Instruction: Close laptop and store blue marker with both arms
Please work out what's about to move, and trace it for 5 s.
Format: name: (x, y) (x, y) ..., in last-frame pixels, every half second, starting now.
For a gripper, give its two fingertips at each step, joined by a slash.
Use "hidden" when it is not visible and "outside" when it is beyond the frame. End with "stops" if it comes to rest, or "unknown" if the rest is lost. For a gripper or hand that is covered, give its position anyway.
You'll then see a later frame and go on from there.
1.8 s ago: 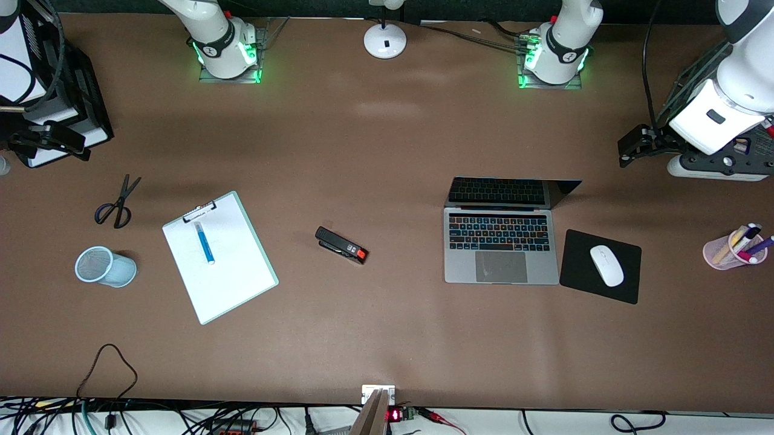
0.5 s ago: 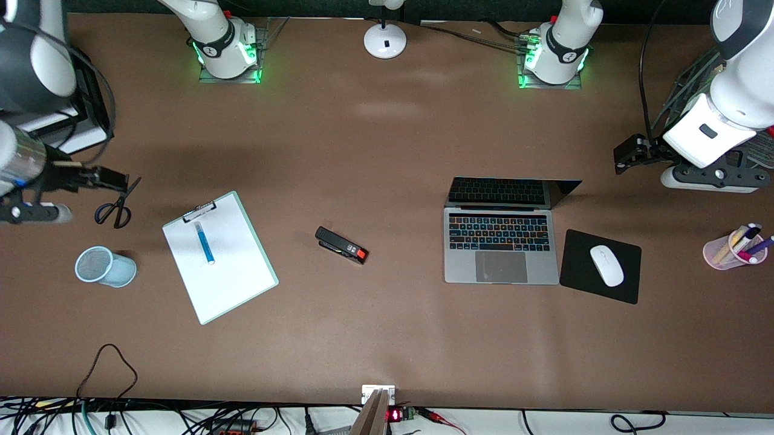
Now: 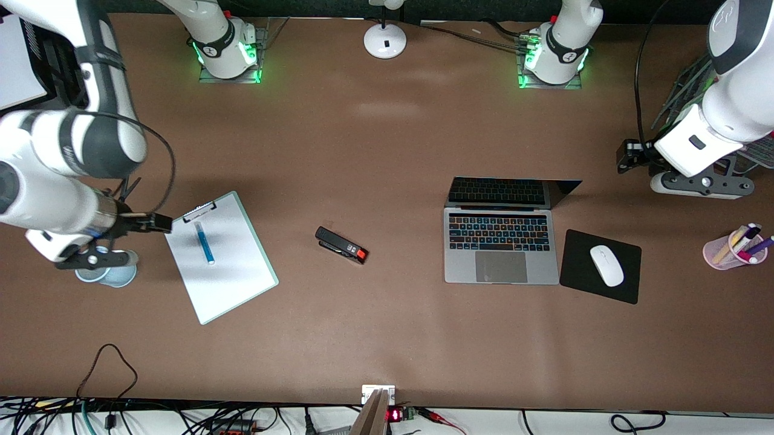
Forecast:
silver laptop: (502, 230) (502, 230) (502, 230) (502, 230) (501, 237) (501, 245) stops
robot's left gripper: (619, 169)/(649, 172) (629, 163)/(631, 163) (574, 156)/(576, 156) (520, 166)/(521, 167) (513, 177)/(513, 177) (516, 216)/(516, 216) (510, 248)/(510, 248) (509, 267)/(510, 267) (505, 270)/(506, 270) (504, 273)/(504, 273) (506, 277)/(506, 277)
robot's right gripper: (127, 232)/(168, 230) (154, 252)/(191, 246) (170, 258)/(206, 251) (184, 260)/(217, 248) (190, 260)/(218, 248) (193, 259)/(212, 250) (199, 258)/(215, 251) (202, 257)/(213, 252) (205, 256)/(211, 253) (205, 257)/(210, 254) (196, 271)/(202, 268)

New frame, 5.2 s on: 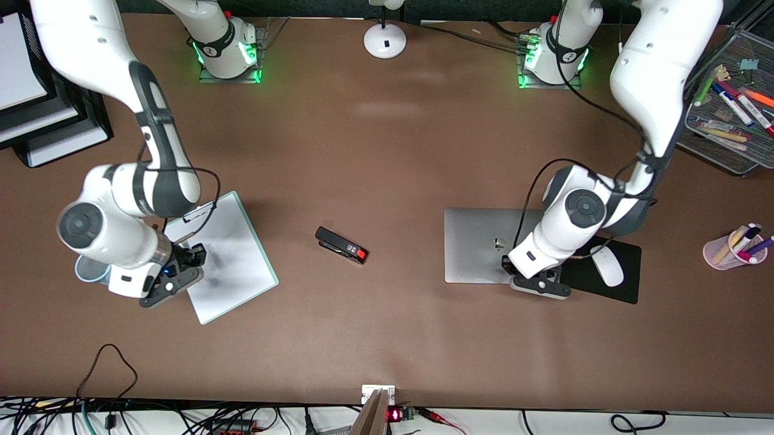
blue marker: (193, 253) (169, 262) (127, 254) (102, 240) (76, 240) (81, 250) (79, 253) (78, 255) (83, 256) (87, 256) (93, 266)
robot's left gripper: (515, 279)/(516, 279) (548, 238)/(549, 238) (565, 207)/(591, 213) (573, 192)/(618, 200) (591, 179)/(636, 187) (625, 161)/(671, 167) (616, 158)/(662, 162) stops
robot's right gripper: (193, 274)/(199, 271) (172, 270)/(177, 265) (133, 261)/(137, 254) (113, 245)/(116, 238) (89, 249)/(92, 242) (96, 258)/(99, 251) (87, 264)/(91, 257) (89, 264)/(93, 258) (96, 262)/(99, 256) (101, 261)/(104, 255) (101, 264)/(107, 253)

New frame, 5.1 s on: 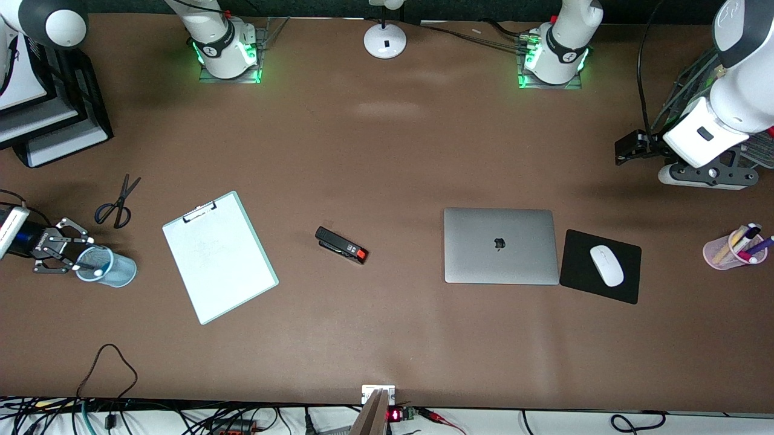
robot's right gripper: (98, 267)/(106, 250) (74, 275)/(92, 242) (47, 270)/(67, 233) (44, 248)/(63, 207) (72, 242)/(95, 204) (104, 230)/(138, 201) (97, 203)/(141, 190) (60, 191)/(107, 189) (29, 172)/(77, 173) (32, 152)/(80, 153) (31, 147)/(79, 148)

